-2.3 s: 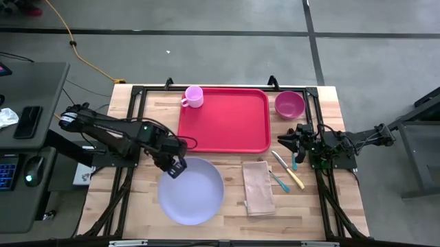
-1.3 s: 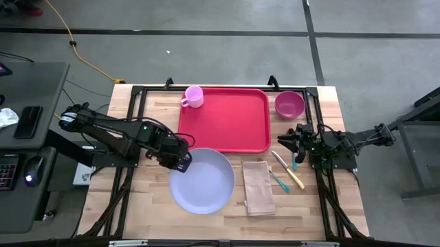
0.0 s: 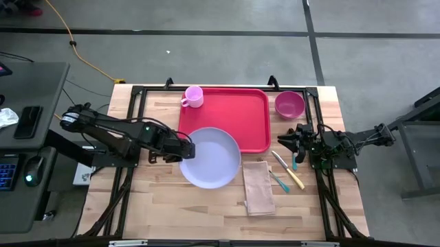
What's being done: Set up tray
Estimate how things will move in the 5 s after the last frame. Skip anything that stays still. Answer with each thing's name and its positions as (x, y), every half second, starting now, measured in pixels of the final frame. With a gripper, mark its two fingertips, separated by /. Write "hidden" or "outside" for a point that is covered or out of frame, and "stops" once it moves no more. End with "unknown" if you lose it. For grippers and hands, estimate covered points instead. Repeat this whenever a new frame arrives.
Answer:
lavender plate: (210, 158) (214, 151) (214, 137) (215, 128) (215, 124) (223, 130) (221, 130) (220, 126) stops
robot's left gripper: (181, 159)/(181, 159) (186, 152)/(186, 152) (187, 139)/(187, 139) (189, 129)/(189, 129) (188, 126)/(188, 126) (197, 131)/(197, 131) (196, 130)/(196, 130) (195, 124)/(195, 124) (194, 123)/(194, 123) (195, 124)/(195, 124) (194, 127)/(194, 127)

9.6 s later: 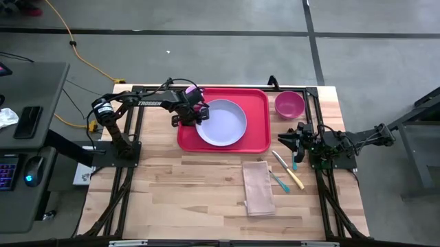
robot's left gripper: (195, 126)/(201, 124) (197, 124)/(204, 122) (186, 123)/(195, 122) (171, 130)/(180, 130) (165, 128)/(174, 130) (171, 122)/(179, 124) (168, 125)/(175, 126) (171, 119)/(177, 120) (179, 120)/(183, 120) stops
robot's right gripper: (278, 139)/(278, 136) (278, 139)/(278, 136) (278, 139)/(278, 136) (278, 139)/(278, 136) (279, 132)/(280, 130) (287, 117)/(289, 115) (298, 106)/(300, 104) (310, 96)/(313, 94) (309, 91)/(313, 89) (309, 89)/(313, 87) (298, 95)/(302, 92)

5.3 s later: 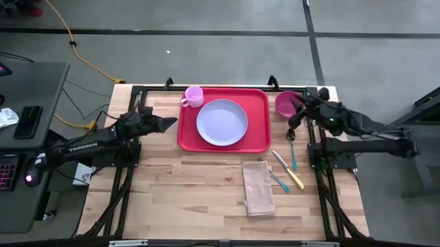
robot's right gripper: (289, 98)/(292, 96) (279, 102)/(282, 100) (280, 108)/(282, 105) (277, 115)/(280, 112) (276, 118)/(280, 114) (278, 115)/(282, 112) stops

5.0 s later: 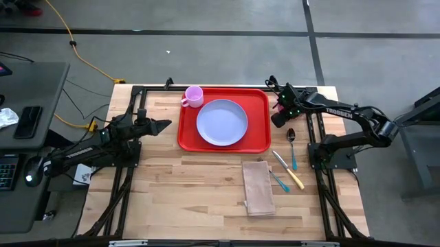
magenta bowl: (291, 104) (291, 104) (291, 103) (290, 102) (285, 100) (280, 98) (270, 95) (254, 93) (243, 91) (235, 95) (227, 103)
robot's right gripper: (281, 116)/(282, 115) (282, 115)/(282, 115) (281, 116)/(281, 116) (279, 107)/(279, 107) (275, 102)/(275, 102) (268, 106)/(268, 106) (260, 106)/(260, 106) (248, 104)/(248, 104) (236, 103)/(236, 103) (231, 107)/(231, 107) (224, 115)/(224, 115)

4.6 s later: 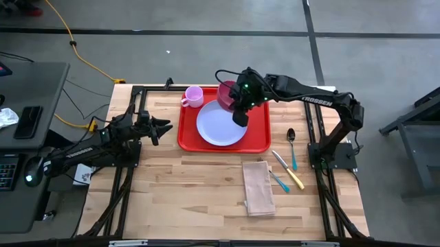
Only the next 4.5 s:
magenta bowl: (233, 96) (225, 105) (224, 107) (222, 111) (222, 112) (223, 116) stops
robot's right gripper: (230, 108)/(230, 108) (223, 116)/(223, 116) (222, 117)/(222, 117) (219, 122)/(219, 122) (220, 124)/(220, 124) (220, 127)/(220, 127) stops

